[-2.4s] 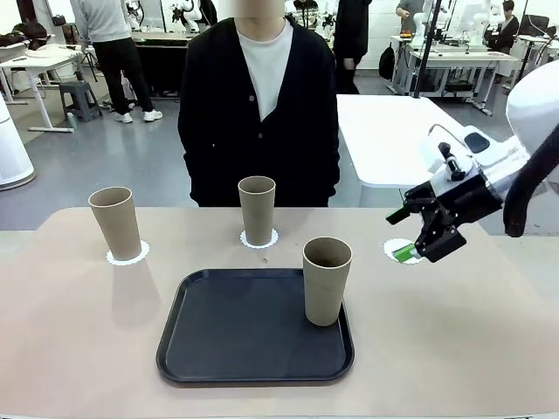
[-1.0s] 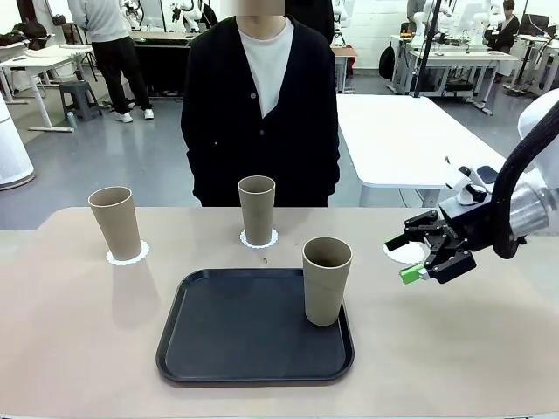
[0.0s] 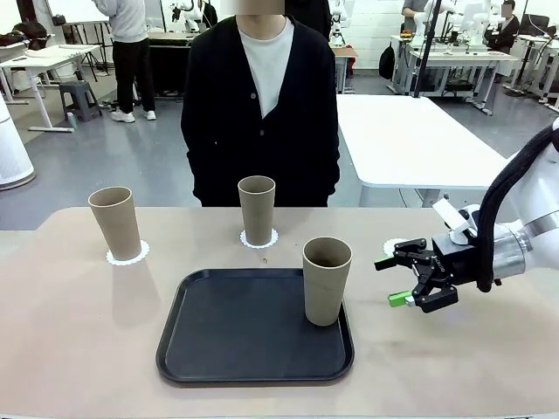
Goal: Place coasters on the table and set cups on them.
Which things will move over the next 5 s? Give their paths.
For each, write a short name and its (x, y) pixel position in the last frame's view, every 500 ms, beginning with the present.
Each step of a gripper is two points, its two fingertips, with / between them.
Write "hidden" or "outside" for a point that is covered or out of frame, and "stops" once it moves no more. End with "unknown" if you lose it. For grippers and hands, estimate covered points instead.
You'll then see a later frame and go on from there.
brown cup: (326, 279) (326, 279) (326, 279) (326, 279) (326, 279) (326, 279) (326, 279) (326, 279) (323, 279) (321, 279) (332, 254)
robot's right gripper: (375, 268)/(388, 300) (377, 268)/(389, 300) (370, 261)/(380, 291) (357, 264)/(366, 293) (348, 268)/(358, 297) (337, 268)/(346, 298) (332, 270)/(342, 300) (323, 272)/(334, 301) (310, 275)/(320, 304) (304, 292)/(306, 299) (306, 277)/(315, 303)

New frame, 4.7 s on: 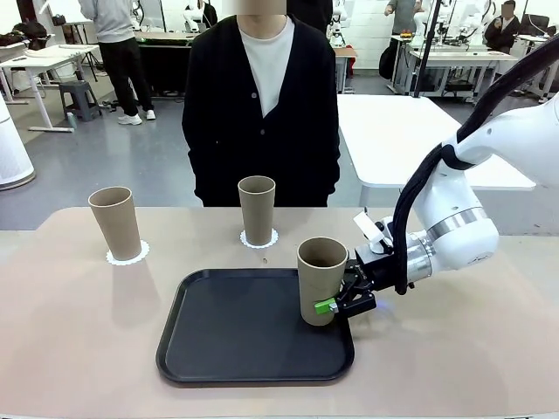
brown cup: (321, 279) (340, 237) (360, 196) (359, 196) (371, 188) (426, 146) (449, 120) (445, 130) (425, 184) (421, 194) (418, 203)
robot's right gripper: (304, 282)/(314, 308) (313, 257)/(322, 281) (340, 204)/(348, 224) (340, 206)/(348, 226) (341, 205)/(350, 225) (422, 147)/(426, 156) (434, 130)/(435, 136) (429, 140)/(432, 147) (406, 189)/(418, 205) (403, 206)/(417, 221) (399, 215)/(411, 229)

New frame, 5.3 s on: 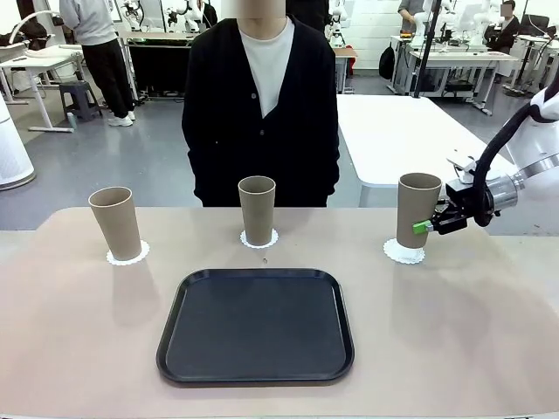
brown cup: (417, 209) (413, 211) (409, 213) (409, 215) (411, 218) stops
robot's right gripper: (400, 214)/(412, 229) (400, 215)/(412, 229) (393, 218)/(405, 233) (393, 221)/(404, 236) (395, 223)/(406, 238) (394, 224)/(406, 239) (395, 222)/(410, 240) (398, 226)/(414, 243) (404, 226)/(420, 244) (414, 224)/(428, 241) (451, 212)/(454, 227)

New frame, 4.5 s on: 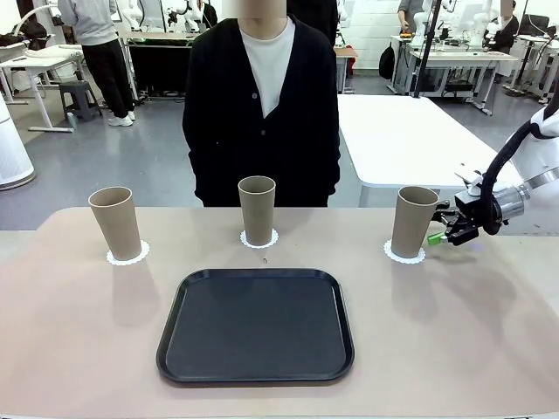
robot's right gripper: (414, 224)/(428, 241) (451, 212)/(454, 227) (506, 194)/(499, 208) (517, 197)/(496, 203) (512, 204)/(488, 209) (516, 202)/(492, 207) (515, 202)/(491, 208) (527, 222)/(518, 202) (552, 236)/outside outside outside

